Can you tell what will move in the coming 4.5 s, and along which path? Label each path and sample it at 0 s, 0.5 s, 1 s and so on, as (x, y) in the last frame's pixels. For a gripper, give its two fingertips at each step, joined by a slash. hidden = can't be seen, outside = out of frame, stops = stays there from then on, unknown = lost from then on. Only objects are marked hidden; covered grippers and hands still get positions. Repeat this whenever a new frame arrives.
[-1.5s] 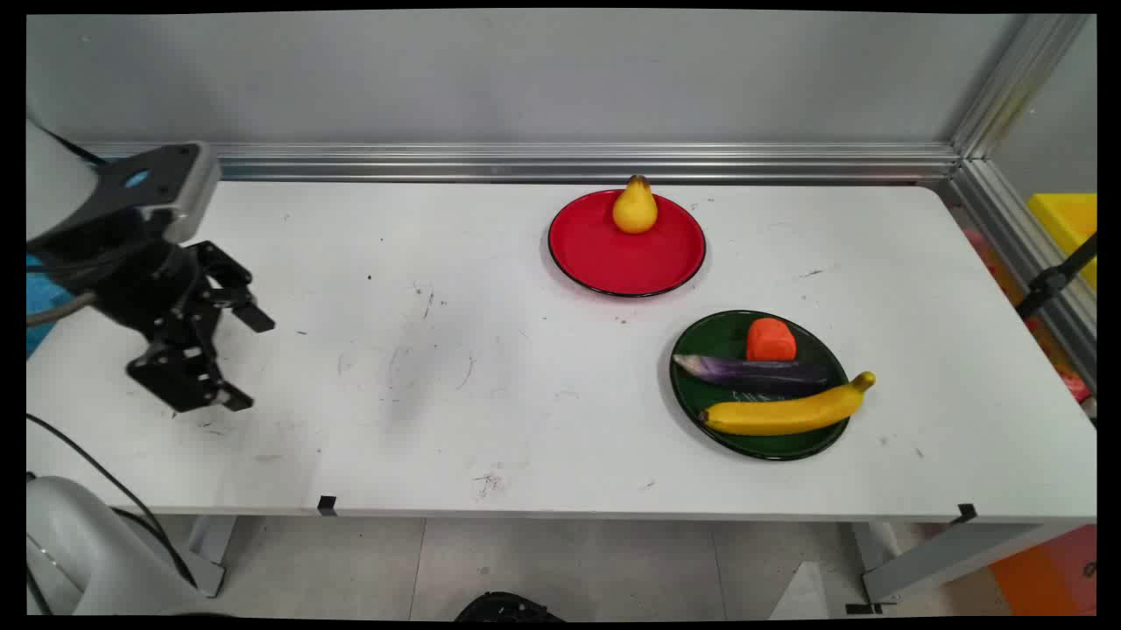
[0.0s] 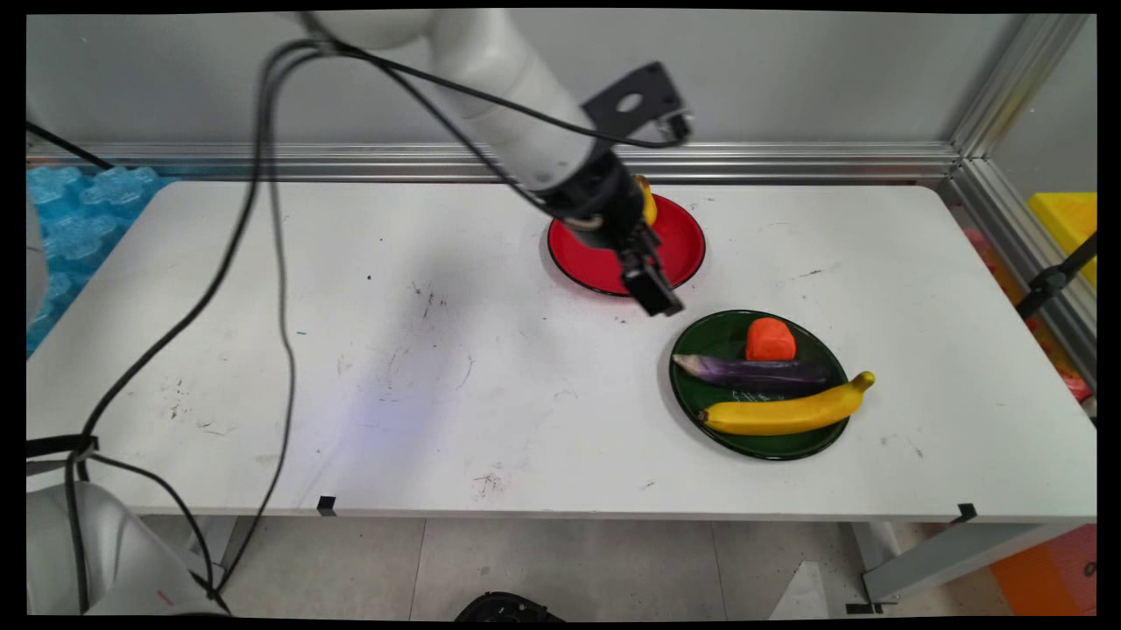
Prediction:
orange toy fruit: (771, 343) (771, 343) (771, 343) (771, 342) (773, 333) (774, 325) (771, 313) (714, 293) (636, 303) (597, 320)
robot gripper: (662, 311)/(678, 306) (741, 318)/(751, 312) (763, 338)/(770, 327) (767, 351)/(774, 335) (769, 341)/(776, 325) (771, 331)/(778, 315) (767, 318)/(774, 302) (710, 298)/(720, 283) (631, 307)/(644, 293) (592, 326)/(604, 311)

